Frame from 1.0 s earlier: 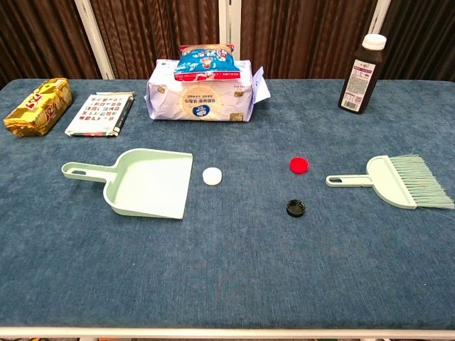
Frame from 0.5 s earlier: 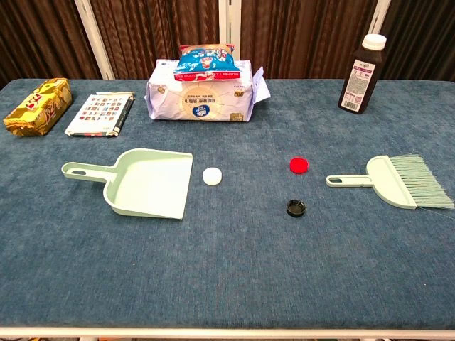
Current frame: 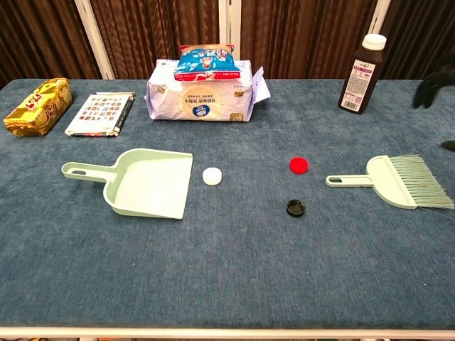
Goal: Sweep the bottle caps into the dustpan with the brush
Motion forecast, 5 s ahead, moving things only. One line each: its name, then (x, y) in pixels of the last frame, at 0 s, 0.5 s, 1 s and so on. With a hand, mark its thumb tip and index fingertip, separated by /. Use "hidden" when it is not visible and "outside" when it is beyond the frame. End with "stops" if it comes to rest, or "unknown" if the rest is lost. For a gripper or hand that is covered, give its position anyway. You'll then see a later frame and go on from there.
light green hand brush: (394, 182) (394, 182) (394, 182) (393, 181) (399, 172) (422, 120) (429, 91) (431, 99) (432, 103) (429, 106) (419, 115)
left robot hand: outside outside outside outside outside outside (47, 174)/(74, 140) (85, 181)/(101, 157) (91, 182)/(99, 164) (92, 181)/(99, 165) (95, 178)/(101, 161)
right robot hand: (441, 145)/(415, 107) (375, 182)/(357, 157) (363, 188)/(349, 167) (357, 189)/(344, 173) (363, 177)/(350, 160) (386, 116)/(374, 97) (394, 84)/(384, 67) (397, 93)/(387, 74) (397, 96)/(387, 78) (397, 99)/(386, 80) (391, 106)/(378, 87)

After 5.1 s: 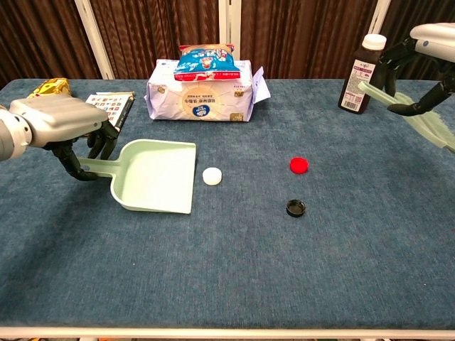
light green hand brush: (416, 119) (357, 134) (307, 150) (273, 160) (285, 156) (291, 174) (257, 177) (216, 171) (225, 151) (298, 134) (370, 155)
light green dustpan: (141, 175) (144, 176) (155, 179) (169, 185) (186, 187) (185, 187) (190, 192) (193, 193) (192, 189) (189, 183) (189, 184)
white bottle cap: (212, 176) (212, 176) (214, 177) (221, 178) (238, 179) (237, 180) (236, 188) (218, 199) (210, 196) (209, 188) (208, 188)
red bottle cap: (299, 166) (299, 166) (289, 169) (272, 176) (257, 180) (257, 181) (250, 181) (218, 183) (204, 180) (200, 173) (200, 170)
black bottle cap: (296, 208) (296, 208) (296, 208) (295, 209) (291, 210) (290, 211) (274, 213) (233, 216) (219, 212) (219, 201) (219, 200)
left robot hand: (96, 177)/(102, 160) (98, 173)/(106, 158) (111, 174)/(119, 159) (125, 179)/(133, 164) (142, 180)/(150, 164) (141, 179)/(149, 164) (145, 184)/(153, 169) (148, 186)/(156, 171) (147, 184)/(160, 168) (139, 169)/(160, 148) (114, 143)/(140, 109)
right robot hand: (389, 108)/(375, 89) (333, 123)/(321, 107) (286, 139)/(275, 122) (254, 148)/(244, 130) (267, 142)/(257, 123) (273, 159)/(266, 141) (237, 162)/(230, 143) (197, 156)/(191, 136) (210, 133)/(205, 114) (280, 121)/(273, 103) (349, 151)/(330, 130)

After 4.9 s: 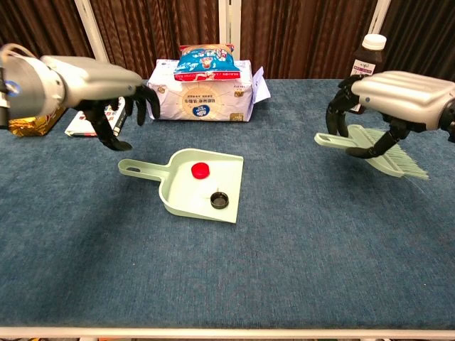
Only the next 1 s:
light green hand brush: (373, 150) (359, 174) (359, 174)
left robot hand: (130, 148)/(156, 117) (50, 123)/(75, 75) outside
right robot hand: (347, 151)/(333, 134) (357, 155)/(321, 114) outside

